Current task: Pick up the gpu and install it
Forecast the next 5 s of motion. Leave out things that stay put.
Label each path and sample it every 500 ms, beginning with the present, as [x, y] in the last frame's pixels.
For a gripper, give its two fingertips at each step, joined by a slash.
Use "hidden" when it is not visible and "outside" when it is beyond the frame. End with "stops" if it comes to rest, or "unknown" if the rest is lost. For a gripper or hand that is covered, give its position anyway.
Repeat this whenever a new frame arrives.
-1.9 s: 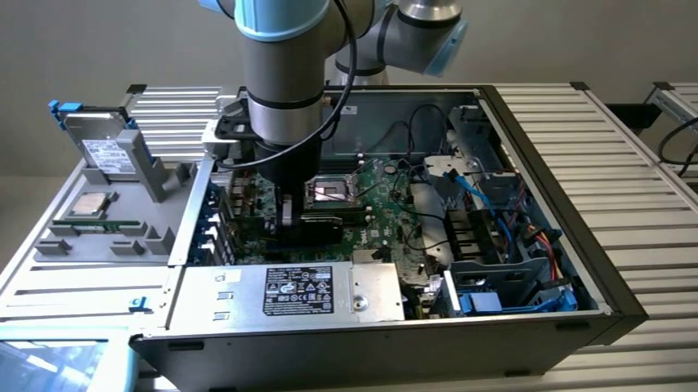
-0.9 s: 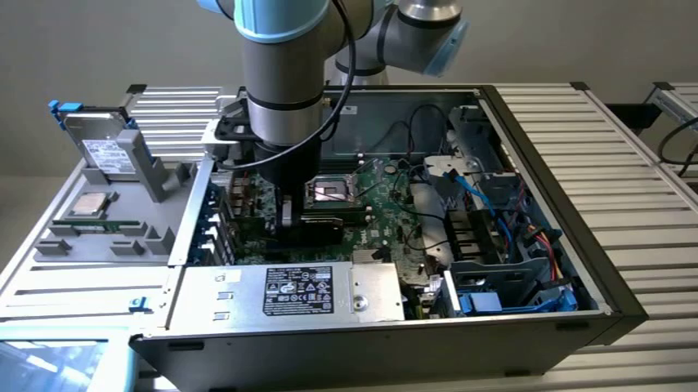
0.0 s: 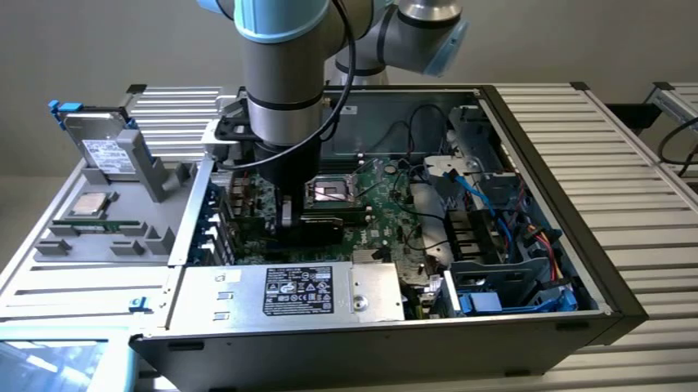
gripper: [295, 229]/[294, 239] [295, 225]/[294, 242] [295, 218]/[293, 240] [294, 208]/[292, 229] [292, 197]/[290, 219] [292, 196]/[291, 218] [293, 196]/[291, 218] [293, 198]/[292, 217] [293, 203]/[292, 212] [292, 207]/[292, 208] [290, 209]/[290, 209]

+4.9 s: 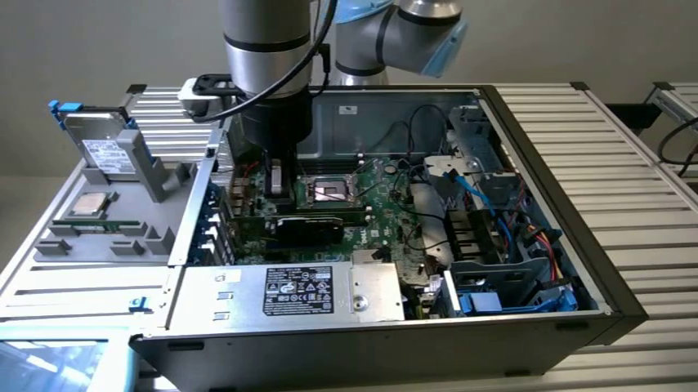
gripper: [289, 208]/[289, 209] [290, 207]/[290, 208] [283, 209]/[283, 210] [282, 213]/[282, 214] [281, 216]/[281, 217] [283, 207]/[283, 208] [296, 201]/[296, 202] [304, 205]/[304, 206] [307, 209]/[307, 209] stops

